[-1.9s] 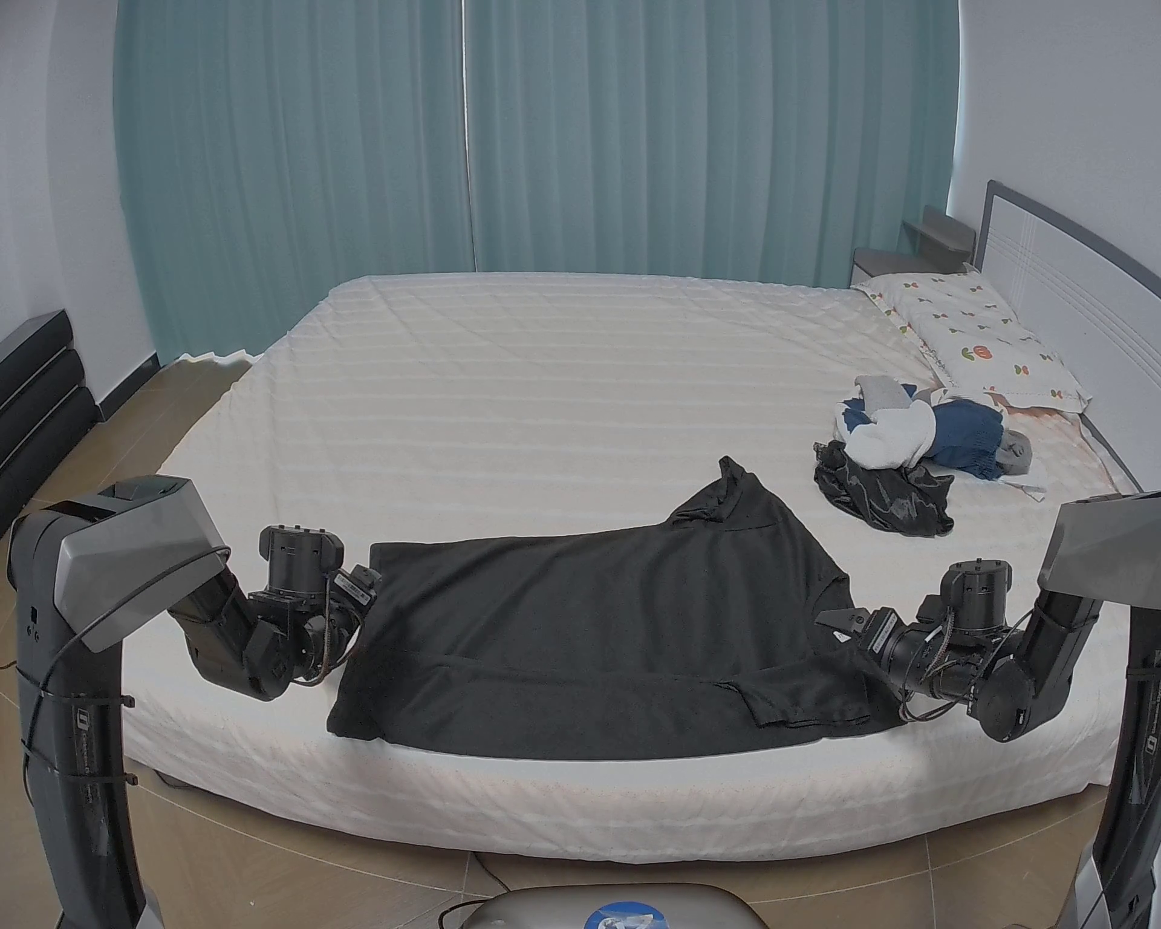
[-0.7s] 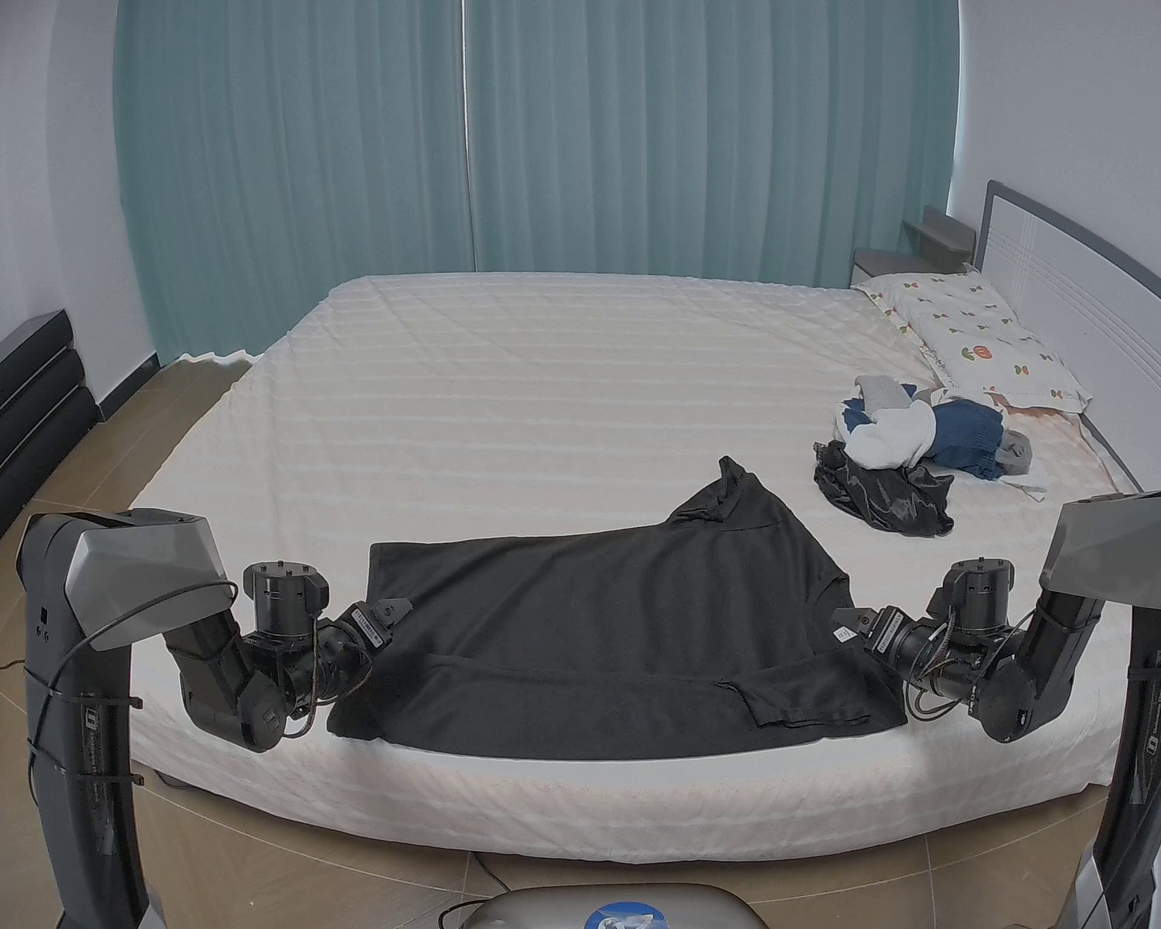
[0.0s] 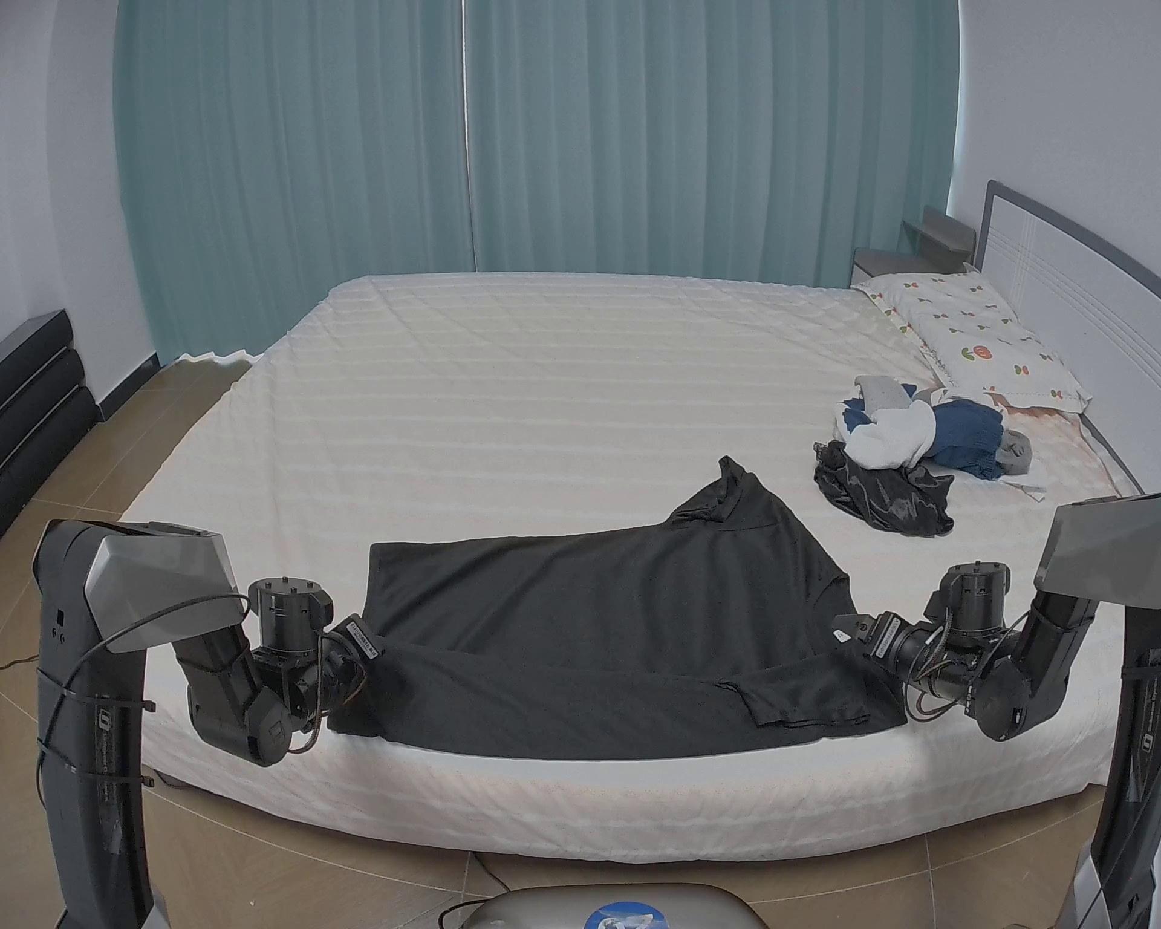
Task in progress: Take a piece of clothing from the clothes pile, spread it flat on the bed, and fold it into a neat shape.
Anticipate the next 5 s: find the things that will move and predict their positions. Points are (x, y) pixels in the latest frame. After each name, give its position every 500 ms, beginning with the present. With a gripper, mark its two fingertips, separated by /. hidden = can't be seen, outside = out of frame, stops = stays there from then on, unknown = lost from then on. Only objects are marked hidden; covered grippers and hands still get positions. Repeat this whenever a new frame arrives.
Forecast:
black T-shirt: (626, 635) (626, 635) (626, 635) (626, 631) (626, 628) (626, 638) (626, 647) (623, 665) (607, 676) (597, 694) (597, 708)
robot's left gripper: (361, 637)/(364, 635) (356, 643)/(359, 640) (356, 643)/(358, 640) (354, 646)/(357, 644) (351, 651)/(354, 648) (329, 671)/(374, 628) (309, 655)/(346, 592) (310, 647)/(345, 584) (313, 643)/(348, 579) (307, 638)/(340, 574) (301, 624)/(342, 567)
robot's right gripper: (839, 616)/(890, 648) (821, 627)/(873, 656) (846, 647)/(849, 648) (862, 618)/(865, 620) (859, 604)/(861, 606) (836, 591)/(876, 626) (861, 551)/(898, 601) (855, 550)/(893, 601) (850, 552)/(889, 602) (844, 557)/(883, 606) (832, 566)/(874, 612)

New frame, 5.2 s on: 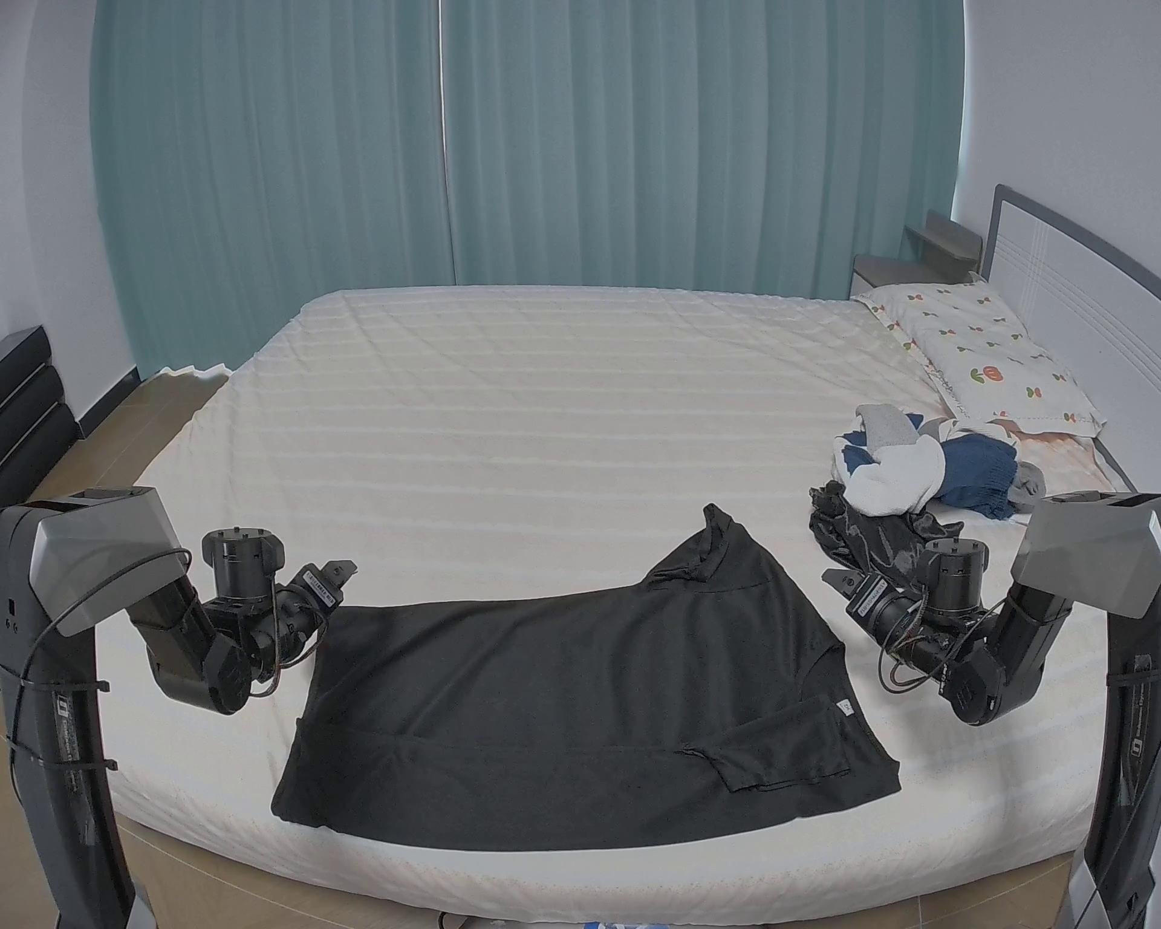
black T-shirt: (597, 709) (597, 709) (597, 708) (597, 708) (597, 708) (597, 708) (596, 706) (595, 702) (589, 698) (584, 695) (582, 691)
robot's left gripper: (305, 618)/(351, 567) (321, 613)/(369, 568) (312, 620)/(362, 577) (334, 604)/(337, 602) (331, 604)/(334, 601) (330, 607)/(332, 604) (327, 605)/(329, 602) (321, 597)/(323, 594) (312, 586)/(314, 583) (304, 571)/(306, 568) (297, 564)/(298, 560)
robot's right gripper: (830, 569)/(873, 615) (827, 576)/(872, 621) (822, 587)/(868, 629) (790, 553)/(846, 582) (753, 530)/(811, 547) (741, 534)/(794, 555) (771, 548)/(774, 549) (787, 550)/(789, 552) (808, 531)/(811, 532) (808, 524)/(810, 526) (815, 518)/(817, 521)

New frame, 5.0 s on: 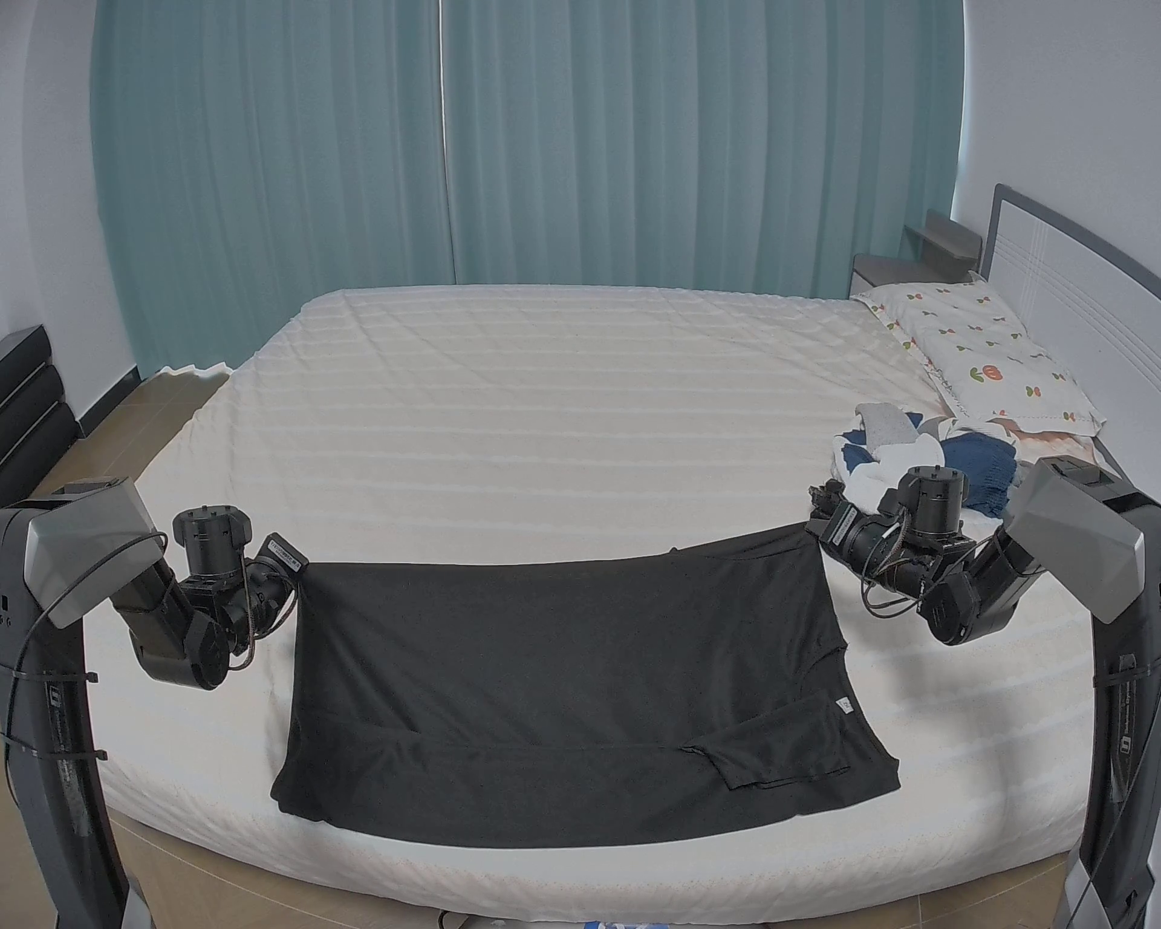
black T-shirt: (582, 691) (582, 690) (583, 695) (580, 702) (588, 718) (590, 735) stops
robot's left gripper: (297, 564)/(298, 560) (305, 564)/(307, 561) (302, 565)/(304, 562) (302, 586)/(305, 583) (300, 609)/(302, 607) (293, 657)/(296, 656) (295, 704)/(299, 703) (269, 718)/(324, 708) (237, 691)/(292, 661) (271, 655)/(318, 613) (295, 655)/(341, 612)
robot's right gripper: (815, 518)/(817, 521) (827, 523)/(830, 526) (829, 531)/(831, 533) (827, 556)/(830, 558) (834, 589)/(837, 590) (844, 643)/(847, 644) (847, 672)/(850, 673) (827, 678)/(867, 682) (841, 630)/(893, 652) (831, 597)/(875, 636) (821, 606)/(863, 644)

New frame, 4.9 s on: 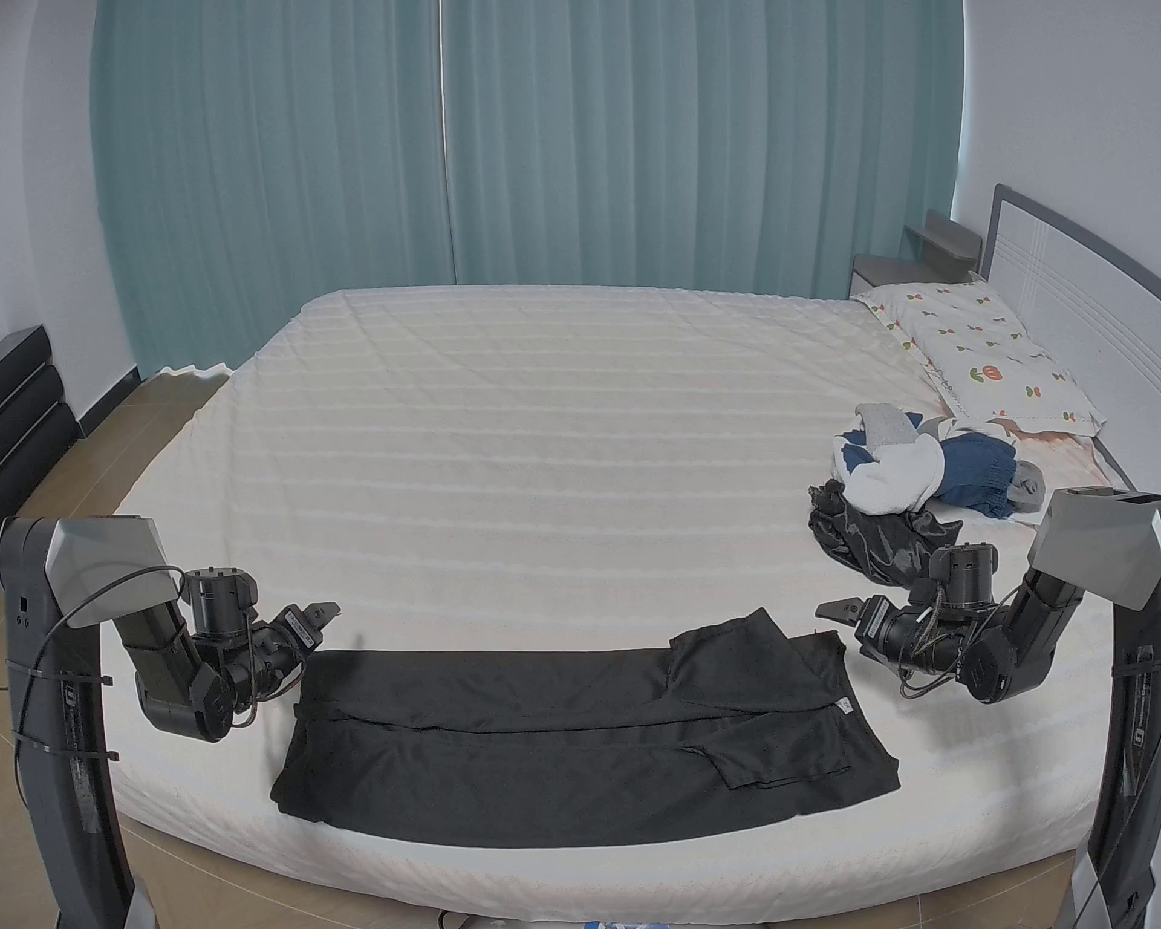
robot's left gripper: (292, 651)/(338, 608) (316, 645)/(327, 634) (316, 649)/(318, 647) (315, 652)/(317, 649) (308, 655)/(310, 653) (287, 678)/(331, 639) (277, 673)/(319, 624) stops
robot's right gripper: (822, 604)/(864, 642) (818, 608)/(861, 646) (804, 608)/(849, 645) (815, 629)/(821, 633) (826, 622)/(829, 624) (816, 620)/(843, 641) (786, 602)/(834, 635) (760, 635)/(812, 658) (801, 661)/(804, 662) (816, 682)/(819, 682) (815, 695)/(827, 697)

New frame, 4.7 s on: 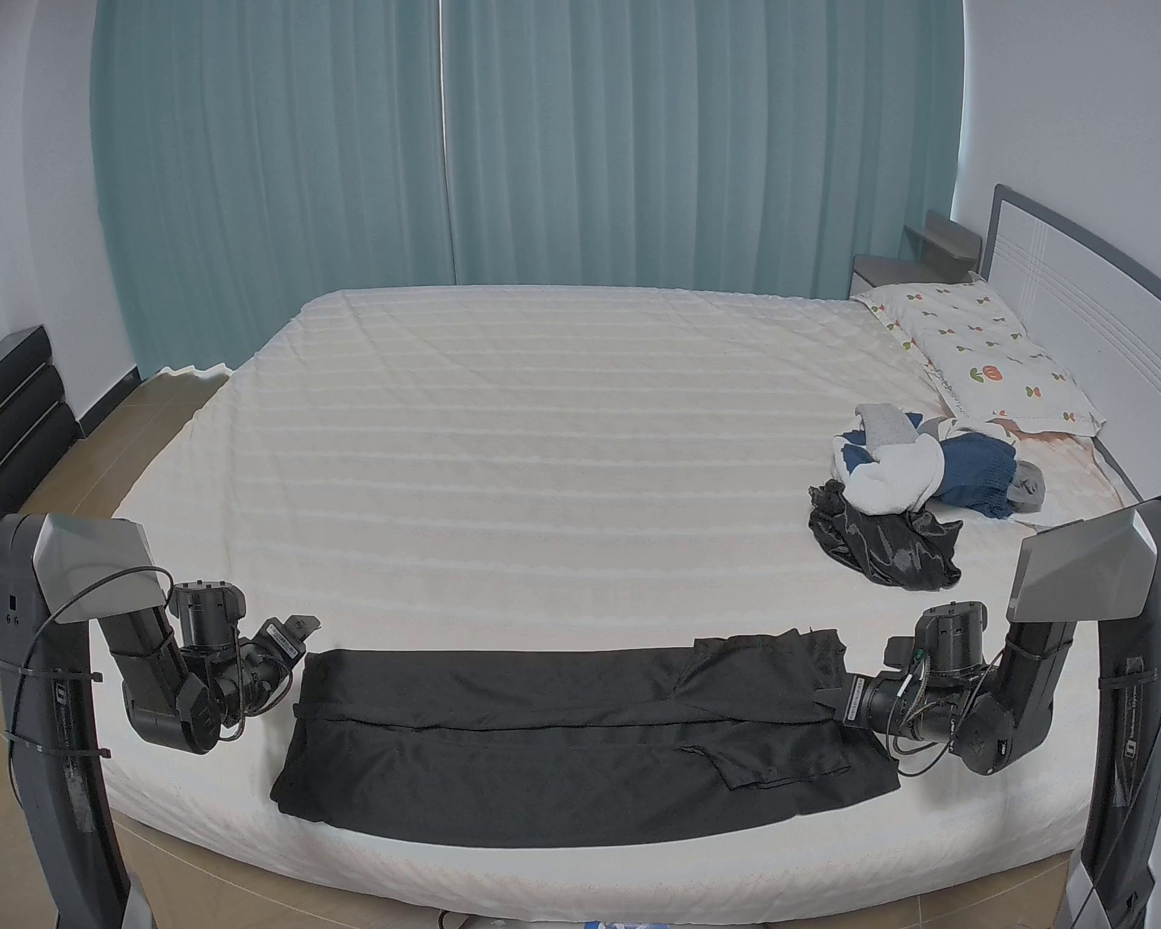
robot's left gripper: (275, 673)/(316, 622) (274, 672)/(315, 621) (284, 710)/(333, 660) (289, 710)/(343, 663) (294, 722)/(350, 679) (309, 699)/(312, 697) (306, 685)/(310, 682) (305, 681)/(308, 678) (304, 679)/(307, 676) (296, 652)/(299, 649) (284, 594)/(287, 591)
robot's right gripper: (819, 688)/(822, 689) (799, 684)/(848, 693) (809, 659)/(862, 688) (800, 659)/(852, 697) (793, 667)/(846, 704) (780, 675)/(836, 716) (777, 664)/(835, 709) (757, 677)/(815, 724) (784, 686)/(809, 706) (796, 658)/(799, 661) (810, 593)/(813, 595)

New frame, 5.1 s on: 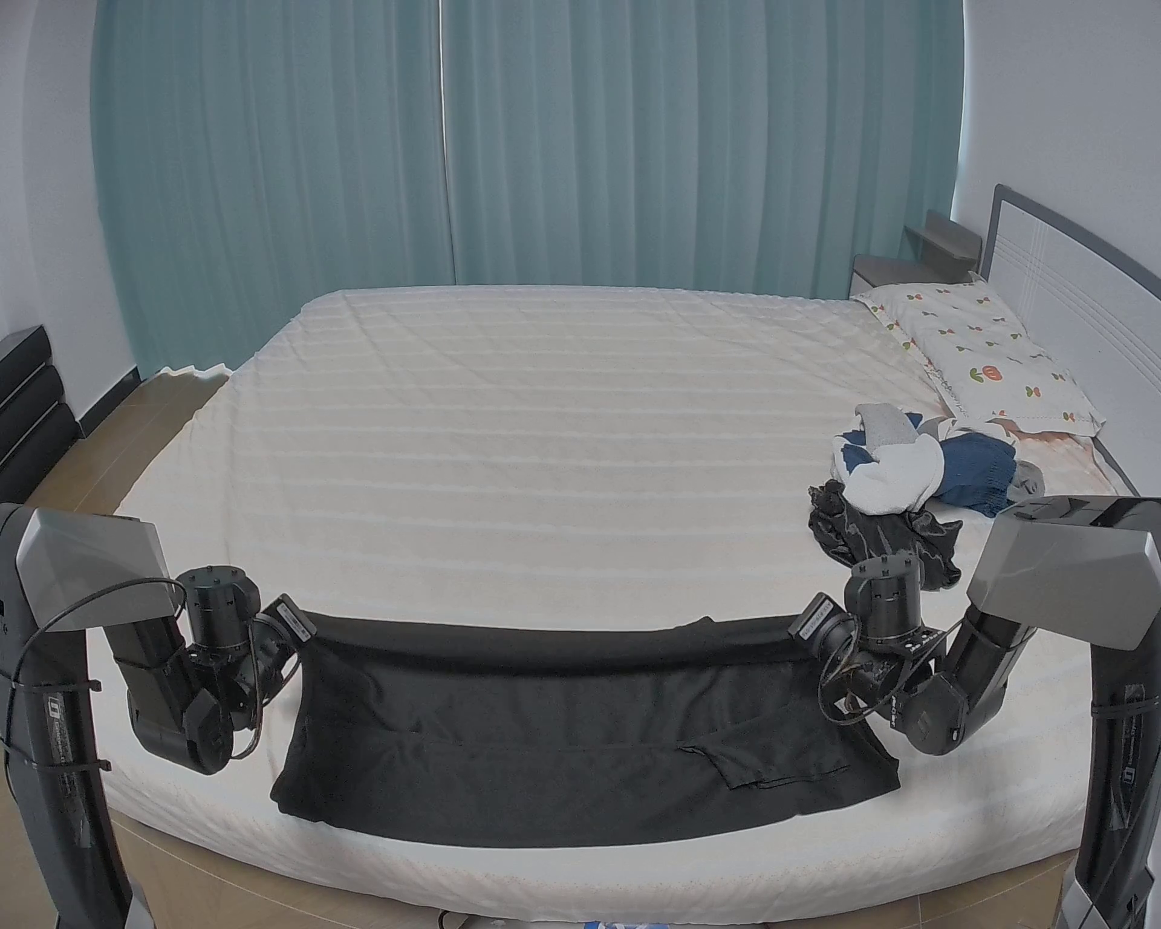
robot's left gripper: (285, 612)/(289, 610) (297, 678)/(301, 677) (300, 707)/(304, 707) (296, 708)/(301, 707) (248, 695)/(318, 680) (271, 648)/(330, 613) (310, 659)/(356, 632) (313, 652)/(316, 650) (312, 654)/(315, 651) (286, 673)/(331, 633) (298, 671)/(352, 638)
robot's right gripper: (809, 611)/(812, 614) (810, 679)/(814, 680) (805, 695)/(808, 697) (810, 692)/(814, 693) (791, 681)/(851, 704) (822, 627)/(881, 661) (816, 594)/(865, 636) (806, 608)/(843, 642) (832, 623)/(834, 625) (826, 590)/(862, 640) (839, 596)/(870, 650)

